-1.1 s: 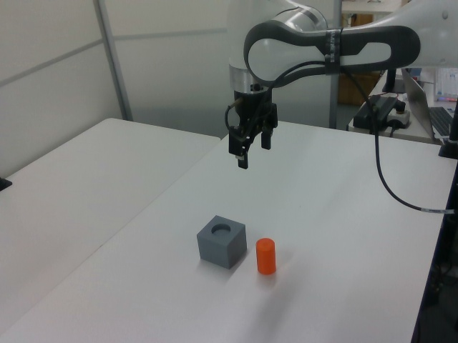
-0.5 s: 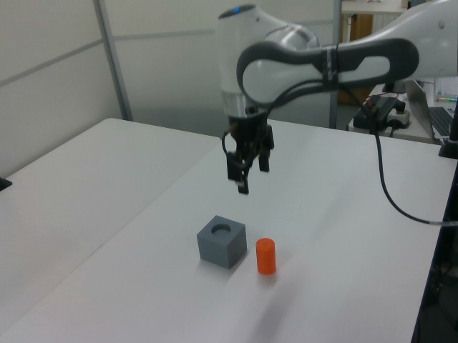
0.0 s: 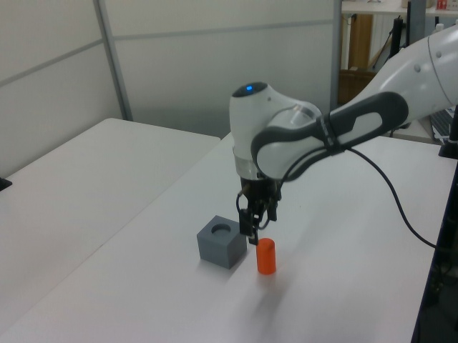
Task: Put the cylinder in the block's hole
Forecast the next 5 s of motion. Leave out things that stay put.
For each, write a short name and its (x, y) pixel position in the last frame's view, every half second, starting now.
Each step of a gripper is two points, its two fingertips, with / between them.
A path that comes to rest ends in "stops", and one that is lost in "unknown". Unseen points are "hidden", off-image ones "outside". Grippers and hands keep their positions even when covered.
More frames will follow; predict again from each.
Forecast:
orange cylinder: (266, 257) (266, 257) (267, 255) (263, 245) (250, 225) (229, 213) (222, 219) stops
gripper: (271, 220)/(254, 242) (280, 234)/(264, 257) (280, 243)/(267, 261) (277, 247)/(269, 259) (263, 222)/(254, 234) (240, 207)/(231, 217) (232, 213)/(223, 223) (233, 215)/(222, 227) (233, 199)/(213, 219) (252, 162)/(230, 181) (260, 149)/(237, 167)

